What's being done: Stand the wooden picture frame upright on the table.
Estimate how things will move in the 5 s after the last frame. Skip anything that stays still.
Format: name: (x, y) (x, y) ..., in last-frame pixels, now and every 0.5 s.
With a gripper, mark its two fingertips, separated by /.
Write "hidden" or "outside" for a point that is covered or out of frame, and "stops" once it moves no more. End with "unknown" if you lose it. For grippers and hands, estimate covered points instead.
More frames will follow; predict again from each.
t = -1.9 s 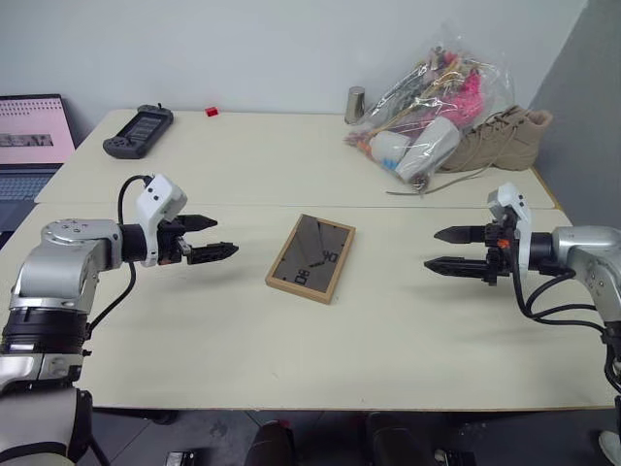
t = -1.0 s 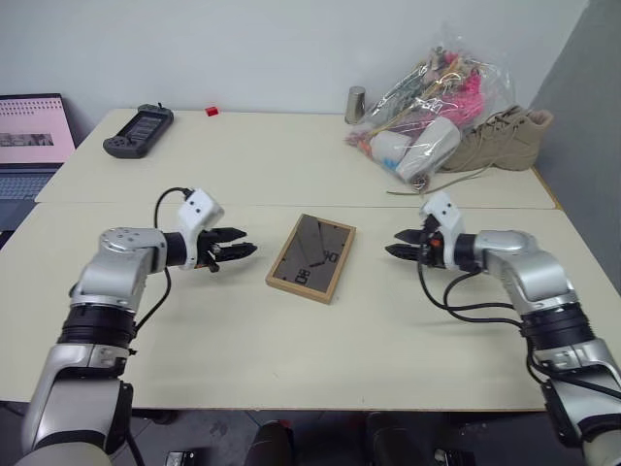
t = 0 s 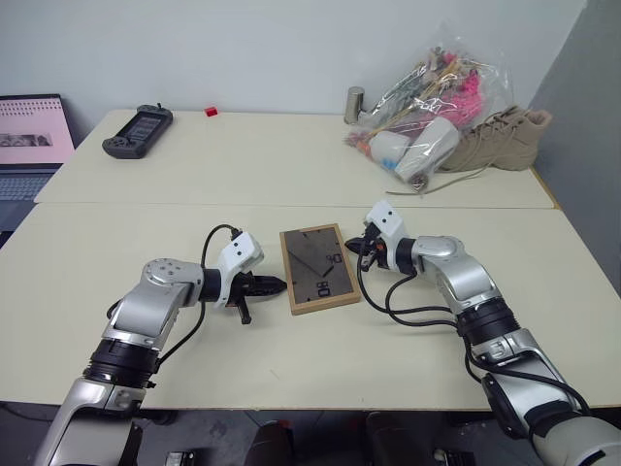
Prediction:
wooden picture frame: (317, 269) (317, 269) (317, 269) (317, 269) (309, 274) (300, 276) (294, 275) (296, 272) (298, 268) (296, 234) (298, 227)
left gripper: (287, 285)/(284, 283) (279, 281)/(275, 283) (285, 277)/(276, 287) (299, 273)/(284, 289) (303, 278)/(289, 291) (306, 282)/(292, 293) (304, 276)/(292, 288) (300, 276)/(290, 285) (296, 276)/(287, 283) (294, 248)/(285, 256) (298, 243)/(288, 250)
right gripper: (344, 244)/(347, 242) (358, 253)/(361, 251) (361, 257)/(364, 255) (350, 258)/(353, 256) (337, 259)/(340, 257) (329, 259)/(331, 257) (332, 269)/(335, 267) (334, 270)/(337, 268) (337, 268)/(340, 266) (341, 216)/(345, 205) (305, 220)/(318, 193)

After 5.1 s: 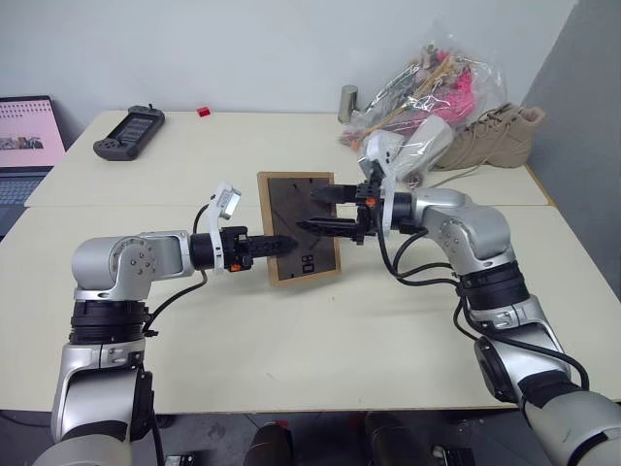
wooden picture frame: (299, 227) (295, 226) (304, 234) (309, 247) (322, 266) (332, 268) (348, 268) (342, 238) (326, 217) (343, 215) (330, 221)
left gripper: (299, 244)/(289, 250) (296, 242)/(287, 249) (301, 250)/(291, 256) (302, 258)/(293, 264) (311, 276)/(301, 282) (320, 281)/(310, 286) (303, 265)/(297, 281) (275, 256)/(249, 236) (275, 259)/(248, 223) (272, 260)/(244, 224) (272, 267)/(243, 233)
right gripper: (296, 224)/(310, 193) (289, 235)/(308, 199) (306, 250)/(321, 215) (358, 262)/(364, 219) (363, 260)/(364, 222) (352, 259)/(350, 236) (353, 256)/(349, 244) (347, 237)/(351, 227) (323, 229)/(334, 222) (331, 241)/(342, 233) (318, 248)/(330, 240)

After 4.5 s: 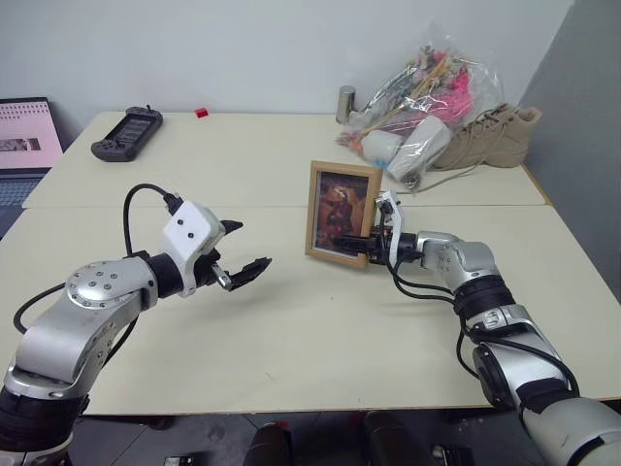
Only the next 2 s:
wooden picture frame: (343, 215) (330, 221) (317, 227) (312, 232) (319, 231)
left gripper: (272, 260)/(244, 224) (272, 267)/(243, 233) (272, 275)/(243, 242) (270, 276)/(242, 242) (265, 272)/(238, 241)
right gripper: (331, 241)/(342, 233) (318, 248)/(330, 240) (305, 255)/(318, 247) (301, 273)/(321, 253) (358, 292)/(373, 266)

